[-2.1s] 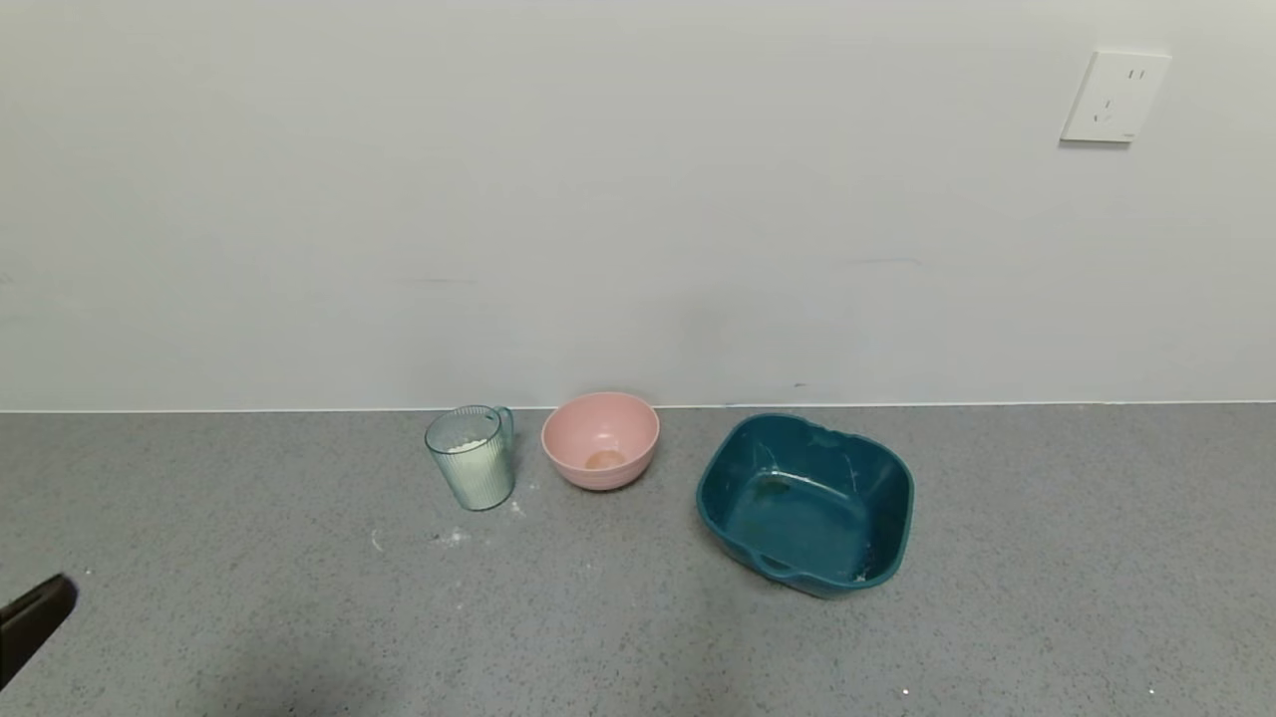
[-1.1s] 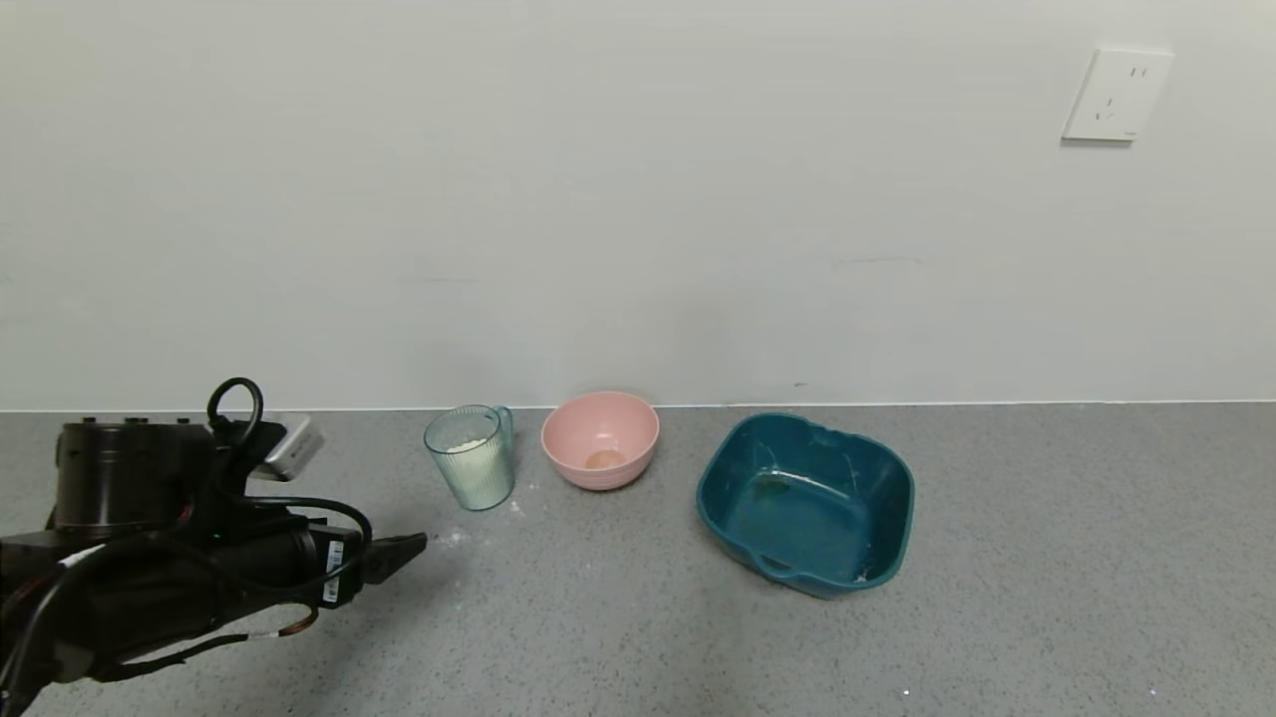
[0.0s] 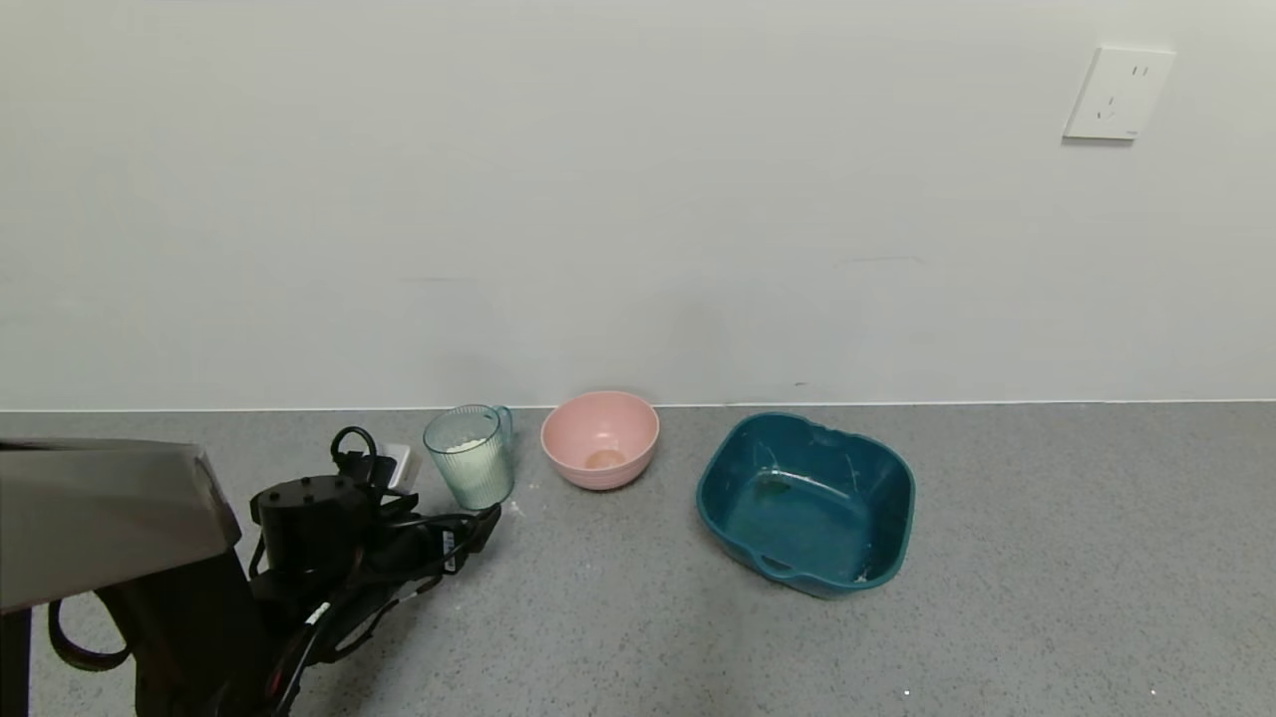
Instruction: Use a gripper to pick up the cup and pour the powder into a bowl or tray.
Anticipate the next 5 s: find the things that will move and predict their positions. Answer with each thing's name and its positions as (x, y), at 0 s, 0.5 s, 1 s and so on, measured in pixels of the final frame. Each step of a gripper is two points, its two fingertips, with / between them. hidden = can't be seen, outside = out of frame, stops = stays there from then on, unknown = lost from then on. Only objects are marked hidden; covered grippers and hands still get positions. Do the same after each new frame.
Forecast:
clear teal cup with white powder: (471, 456) (471, 456) (471, 456) (471, 456) (471, 456) (472, 456) (476, 456) (476, 456) (473, 444) (467, 413) (468, 376)
robot's left gripper: (413, 499)/(492, 507) (425, 498)/(502, 502) (433, 486)/(510, 488) (439, 471)/(514, 473) (443, 465)/(517, 466) (444, 462)/(518, 462) (455, 463)/(509, 463) (455, 463)/(509, 464) (447, 460)/(503, 461) (430, 407)/(490, 415) (427, 379)/(485, 401)

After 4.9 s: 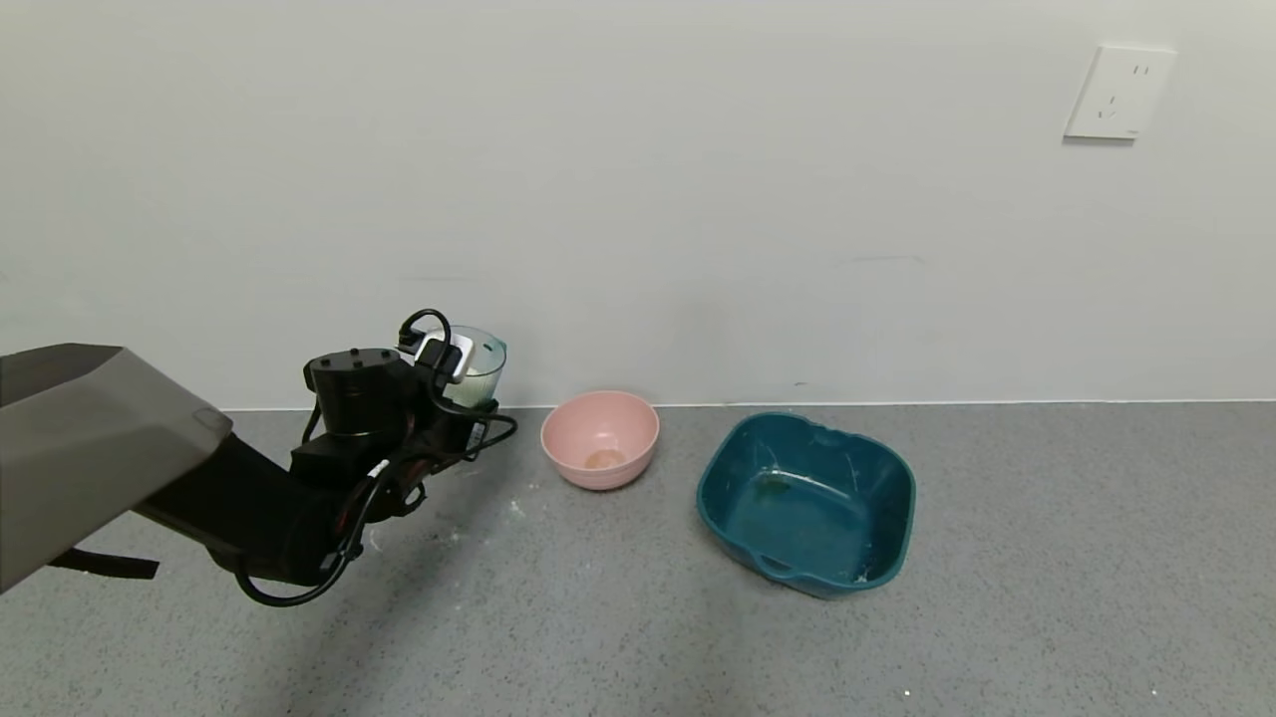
clear teal cup with white powder: (465, 376) (489, 371) (503, 372) (517, 374) (531, 375) (543, 375) (555, 381) stops
robot's left gripper: (425, 380)/(484, 400) (445, 366)/(499, 397) (473, 358)/(520, 398) (483, 354)/(520, 400) (495, 354)/(520, 405) (507, 347)/(523, 400) (522, 349)/(531, 403) (530, 344)/(533, 398) (536, 348)/(536, 402) (540, 348)/(535, 401) (545, 338)/(534, 391)

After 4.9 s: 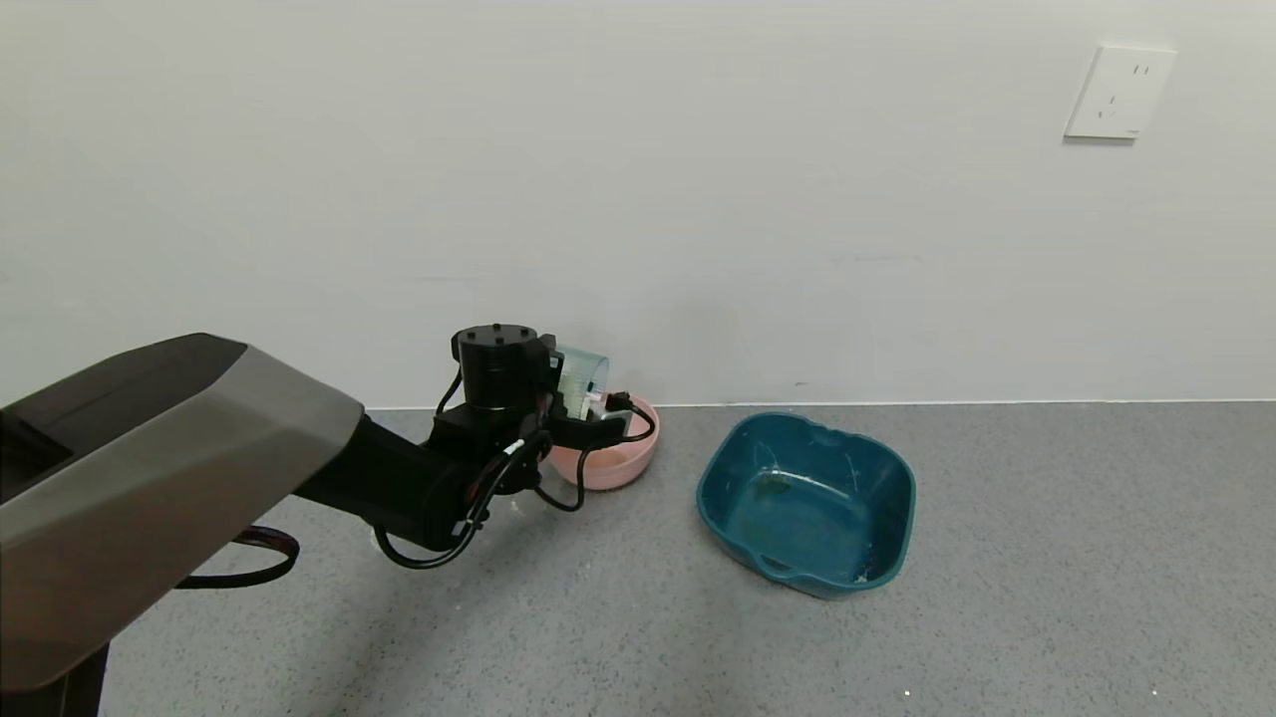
clear teal cup with white powder: (562, 374) (563, 373) (564, 371) (564, 373) (563, 382) (560, 392) (547, 396) (525, 394) (501, 387) (478, 381) (464, 386)
robot's left gripper: (544, 341)/(534, 394) (547, 337)/(533, 388) (550, 333)/(534, 383) (554, 342)/(538, 391) (545, 356)/(537, 408) (539, 360)/(537, 413) (521, 374)/(539, 426) (472, 380)/(505, 428) (417, 385)/(468, 423) (430, 385)/(490, 408) (449, 393)/(508, 403)

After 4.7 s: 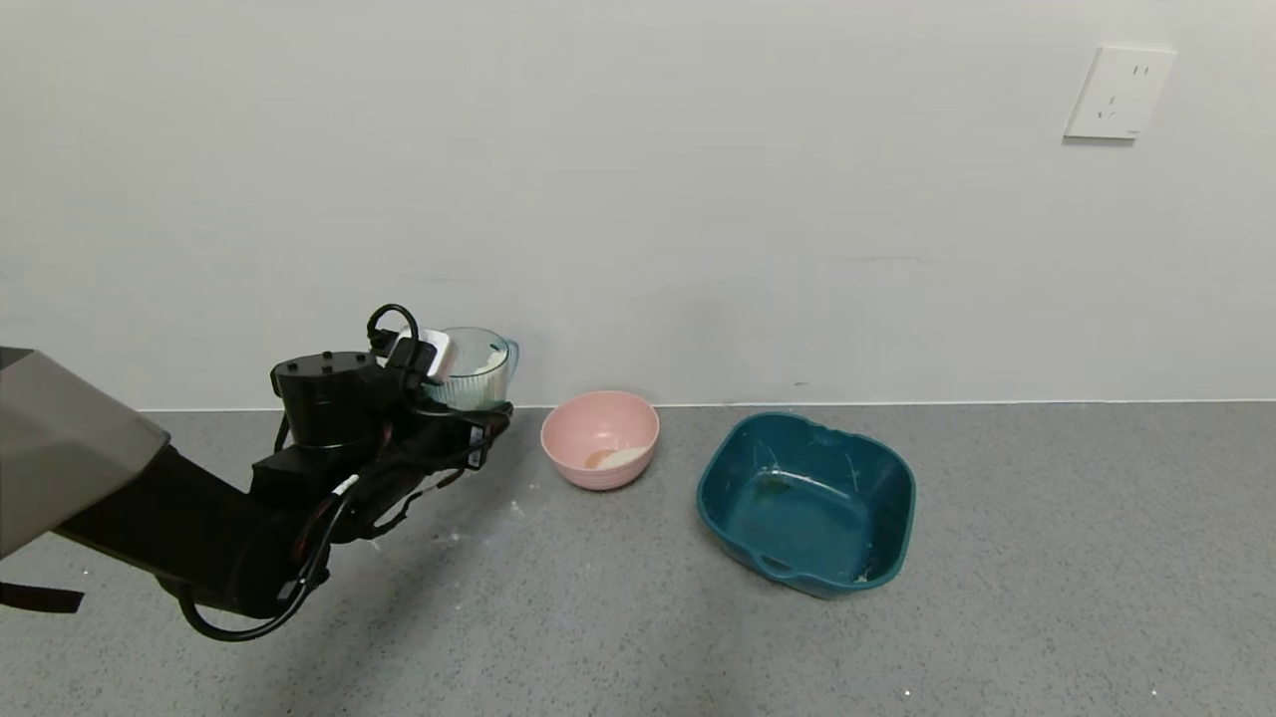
clear teal cup with white powder: (467, 378) (462, 393) (458, 407) (448, 415) (458, 428) (468, 441) (457, 444) stops
robot's left gripper: (439, 389)/(500, 404) (443, 401)/(502, 409) (428, 419)/(487, 422) (413, 428)/(474, 428) (435, 439)/(494, 440) (439, 454)/(495, 452) (427, 452)/(485, 449) (422, 456)/(492, 453) (412, 461)/(490, 460) (383, 435)/(474, 436) (275, 384)/(393, 391)

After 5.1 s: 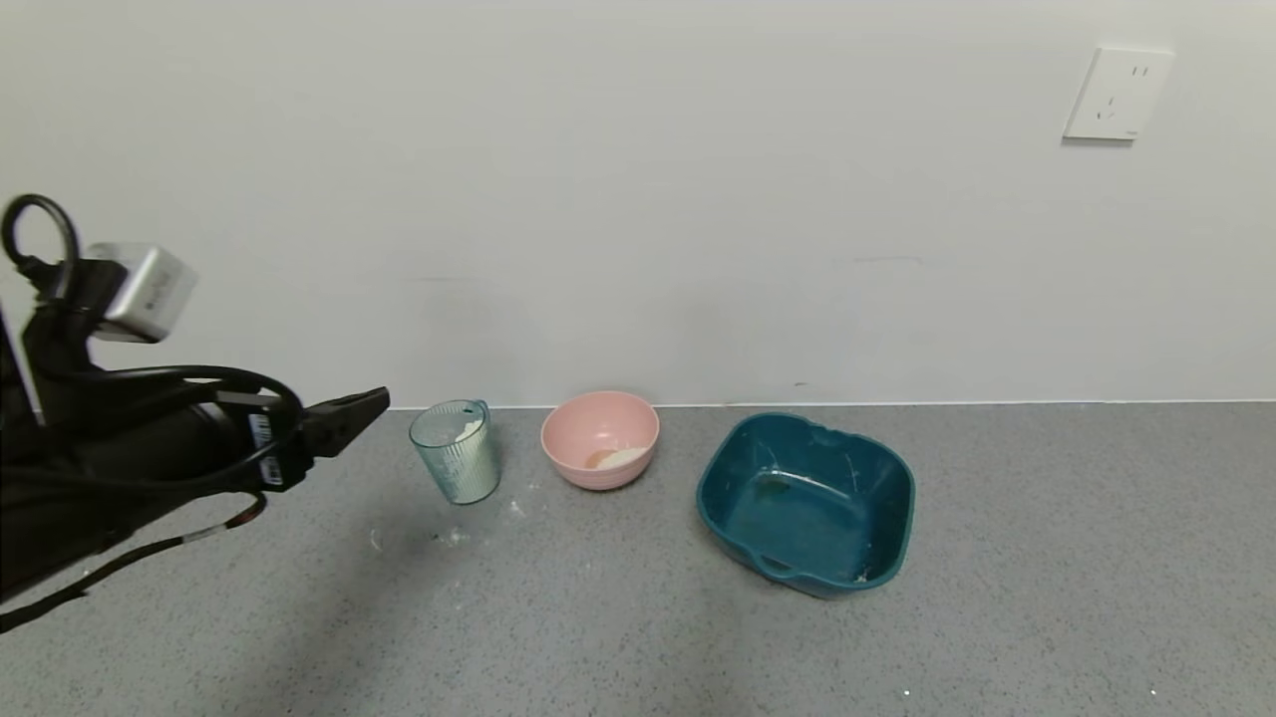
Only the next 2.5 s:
robot's left gripper: (227, 382)/(355, 391) outside/(121, 485) outside outside outside outside

